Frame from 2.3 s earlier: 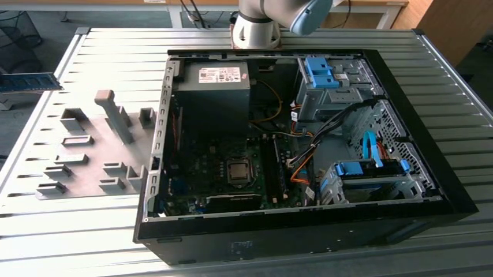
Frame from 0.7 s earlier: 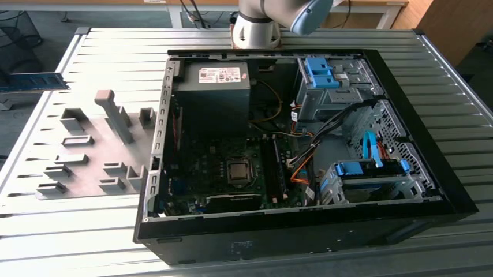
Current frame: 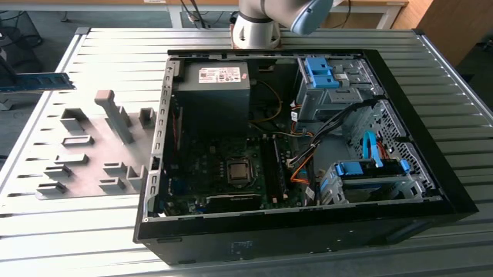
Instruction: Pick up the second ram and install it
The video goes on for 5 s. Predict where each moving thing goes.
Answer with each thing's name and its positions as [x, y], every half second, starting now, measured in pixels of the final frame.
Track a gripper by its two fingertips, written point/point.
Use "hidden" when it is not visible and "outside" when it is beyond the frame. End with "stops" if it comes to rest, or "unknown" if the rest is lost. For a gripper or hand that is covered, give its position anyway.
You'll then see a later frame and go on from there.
blue RAM stick: [13, 82] [17, 82] [21, 82] [25, 82] [29, 82] [32, 82] [37, 82] [42, 82] [46, 82] [51, 82] [55, 82]
gripper: [13, 84]/[12, 86] [17, 84]/[16, 86] [21, 84]/[20, 86] [25, 84]/[24, 86] [30, 84]/[28, 86] [34, 84]/[33, 86] [38, 84]/[37, 86] [42, 84]/[41, 86] [47, 84]/[46, 86] [51, 84]/[50, 86] [55, 84]/[54, 86]

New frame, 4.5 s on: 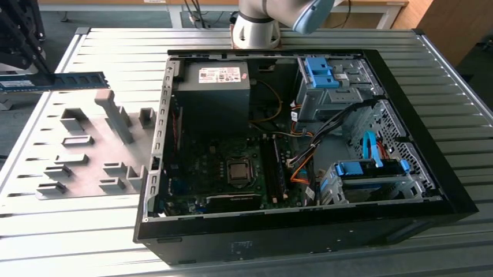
blue RAM stick: [51, 82] [55, 82] [60, 82] [65, 82] [69, 81] [73, 81] [78, 81] [83, 81] [89, 81] [94, 81] [99, 81]
gripper: [51, 84]/[50, 86] [55, 84]/[54, 86] [59, 84]/[58, 86] [63, 83]/[63, 85] [68, 83]/[67, 85] [72, 83]/[72, 85] [77, 83]/[76, 85] [81, 83]/[81, 85] [84, 83]/[84, 85] [85, 83]/[84, 85] [95, 83]/[94, 85]

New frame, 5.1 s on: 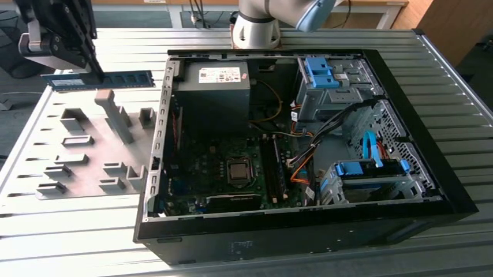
blue RAM stick: [100, 81] [107, 80] [112, 80] [116, 80] [119, 80] [123, 80] [127, 80] [133, 80] [138, 80] [144, 80] [151, 79]
gripper: [97, 83]/[97, 85] [105, 83]/[104, 85] [112, 83]/[111, 85] [113, 83]/[113, 85] [114, 83]/[113, 85] [118, 83]/[117, 85] [124, 83]/[124, 85] [130, 83]/[130, 85] [136, 82]/[136, 84] [143, 82]/[143, 84] [149, 82]/[149, 84]

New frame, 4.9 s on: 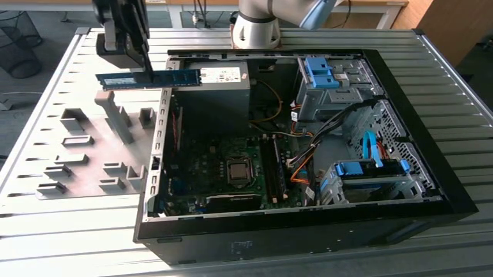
blue RAM stick: [149, 79] [156, 79] [163, 79] [174, 79] [184, 79] [195, 78] [205, 78] [214, 78] [224, 78] [228, 78] [229, 78]
gripper: [148, 82]/[148, 84] [155, 82]/[154, 84] [161, 82]/[161, 84] [167, 82]/[167, 84] [181, 82]/[181, 84] [191, 81]/[191, 83] [201, 81]/[201, 83] [211, 81]/[211, 83] [220, 81]/[220, 83] [225, 81]/[225, 83] [225, 81]/[225, 83]

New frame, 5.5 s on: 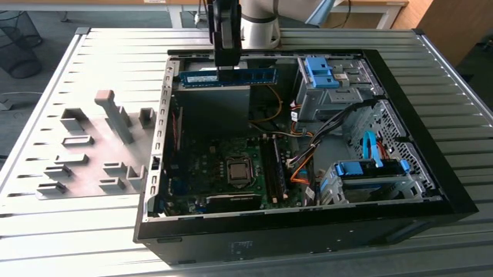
blue RAM stick: [229, 78] [232, 78] [235, 78] [237, 78] [238, 78] stops
gripper: [225, 81]/[225, 83] [226, 81]/[226, 83] [232, 81]/[232, 83] [238, 81]/[238, 82] stops

